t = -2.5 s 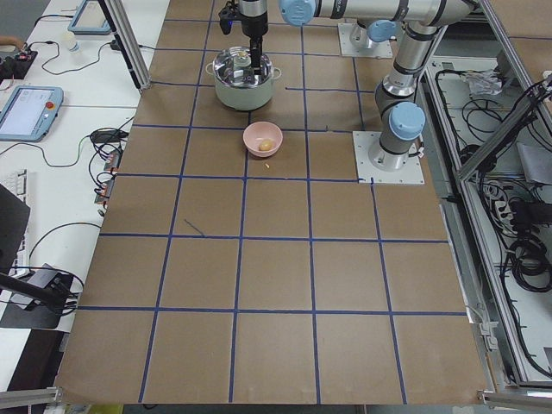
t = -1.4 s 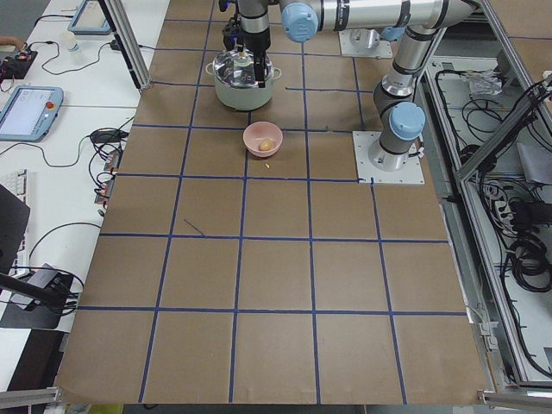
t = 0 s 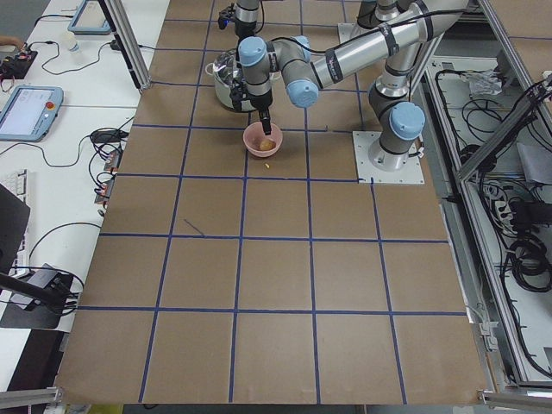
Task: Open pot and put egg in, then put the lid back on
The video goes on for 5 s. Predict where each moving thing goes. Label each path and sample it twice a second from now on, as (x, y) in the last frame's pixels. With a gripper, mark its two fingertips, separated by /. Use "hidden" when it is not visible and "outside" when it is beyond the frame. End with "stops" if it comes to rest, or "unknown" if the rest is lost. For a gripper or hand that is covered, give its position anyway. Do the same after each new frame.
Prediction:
glass pot lid: (242, 66) (243, 48) (244, 29) (249, 15) (256, 3) (259, 0) stops
brown egg: (267, 145) (267, 145) (267, 145) (267, 145) (267, 145) (267, 145) (267, 145) (266, 145) (264, 145) (261, 144) (256, 136)
left gripper: (242, 62)/(242, 57) (242, 43)/(242, 38) (242, 23)/(242, 19) outside outside outside outside outside outside outside outside
right gripper: (268, 135)/(267, 129) (268, 138)/(269, 132) (268, 141)/(271, 135) (265, 142)/(273, 139) (260, 142)/(275, 143) (259, 142)/(275, 144) (259, 142)/(275, 145) (258, 141)/(275, 145) (257, 141)/(272, 145) (255, 141)/(269, 145) (251, 134)/(263, 137)

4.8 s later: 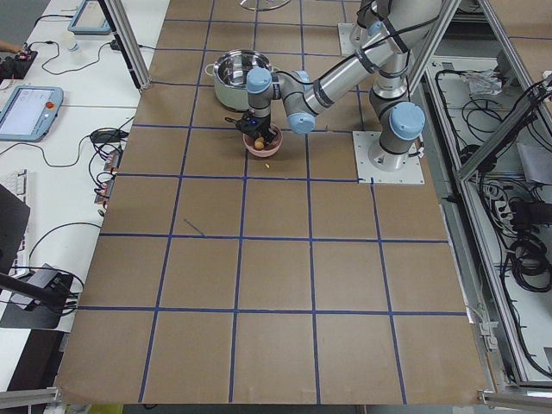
glass pot lid: (263, 0) hidden hidden hidden hidden hidden hidden hidden hidden (246, 58) (244, 61)
brown egg: (260, 144) (250, 123) (240, 102) (231, 81) (235, 77) (239, 77) hidden hidden hidden hidden hidden
right gripper: (254, 141)/(267, 145) (244, 121)/(257, 124) (235, 100)/(247, 104) (225, 79)/(237, 83) (229, 76)/(242, 80) (233, 74)/(246, 77) (232, 69)/(246, 73) (231, 64)/(246, 69) (248, 69)/(256, 68) (267, 74)/(267, 68) (268, 72)/(268, 67)

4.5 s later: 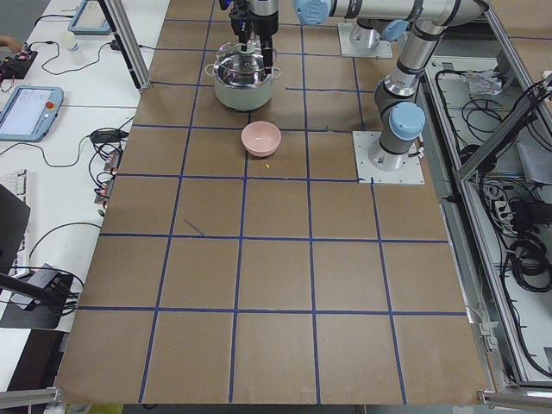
left gripper: (244, 51)/(244, 47) (242, 54)/(242, 50) (240, 58)/(240, 53) (239, 58)/(239, 54) (238, 57)/(238, 53) (238, 56)/(238, 52) (239, 58)/(239, 53) (241, 61)/(241, 55) (243, 62)/(243, 56) (247, 54)/(247, 47) (252, 45)/(252, 39)

